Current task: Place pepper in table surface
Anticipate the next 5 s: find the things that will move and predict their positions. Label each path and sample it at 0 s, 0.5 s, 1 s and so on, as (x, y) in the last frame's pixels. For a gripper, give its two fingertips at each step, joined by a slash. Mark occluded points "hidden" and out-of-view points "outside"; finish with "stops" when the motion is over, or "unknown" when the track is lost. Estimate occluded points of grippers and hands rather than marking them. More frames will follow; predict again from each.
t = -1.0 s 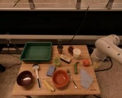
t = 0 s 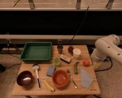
robot's right gripper: (93, 69)/(90, 58) (93, 69)/(90, 58) (93, 69)/(90, 58) (90, 69)/(86, 58) (83, 71)/(80, 61) (80, 71)/(76, 62) (79, 71)/(73, 62) (78, 71)/(71, 64) (78, 72)/(71, 65) (78, 72)/(70, 66) (79, 73)/(70, 67)

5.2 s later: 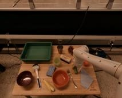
green pepper: (75, 68) (76, 68) (75, 66) (75, 63) (75, 62) (75, 61) stops
robot's right gripper: (78, 73)/(71, 68) (75, 71)/(75, 70) (74, 68)/(74, 68) (73, 65)/(73, 64) (75, 64)/(72, 63) (76, 65)/(71, 62) (76, 65)/(71, 62) (76, 65)/(71, 62) (76, 65)/(71, 62) (74, 64)/(73, 63) (78, 65)/(71, 61)

